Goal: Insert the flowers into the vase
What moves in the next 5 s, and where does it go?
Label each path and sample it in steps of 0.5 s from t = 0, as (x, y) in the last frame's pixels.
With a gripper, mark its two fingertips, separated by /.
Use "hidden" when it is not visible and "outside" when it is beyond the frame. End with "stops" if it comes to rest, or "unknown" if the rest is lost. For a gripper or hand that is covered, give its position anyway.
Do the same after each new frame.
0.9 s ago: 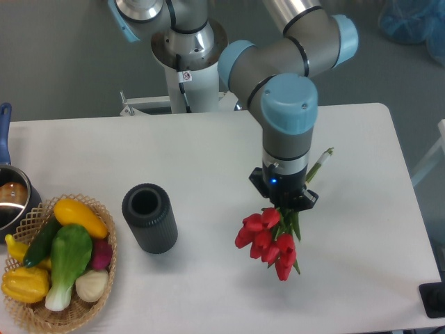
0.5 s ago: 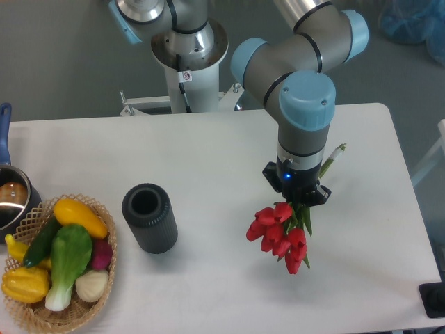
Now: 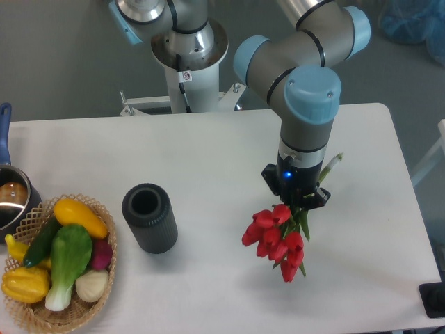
red tulip bouquet: (285, 230) (258, 249) (232, 268) (201, 227) (171, 186) (141, 145) (125, 130) (118, 129) (116, 135) (112, 141) (110, 150)
gripper: (290, 207)/(290, 207) (269, 234)/(269, 234) (240, 250)/(235, 247) (208, 241)/(205, 238) (170, 194)/(167, 190) (156, 152)/(152, 148) (138, 138)/(134, 133) (131, 137)/(127, 132) (130, 141)/(126, 136) (126, 147)/(121, 141) (127, 157)/(123, 151)

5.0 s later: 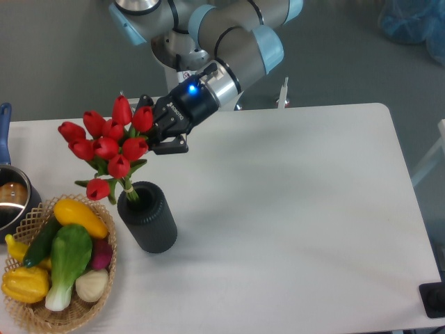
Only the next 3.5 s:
red tulip bouquet: (110, 150) (106, 165) (121, 179) (137, 194) (140, 199) (141, 193) stops
gripper: (127, 157)/(123, 151) (125, 172)/(118, 163) (132, 183)/(119, 164) (140, 193)/(123, 168) (160, 202)/(134, 167) (173, 197)/(145, 165) (207, 189)/(175, 162) (275, 190)/(238, 171)

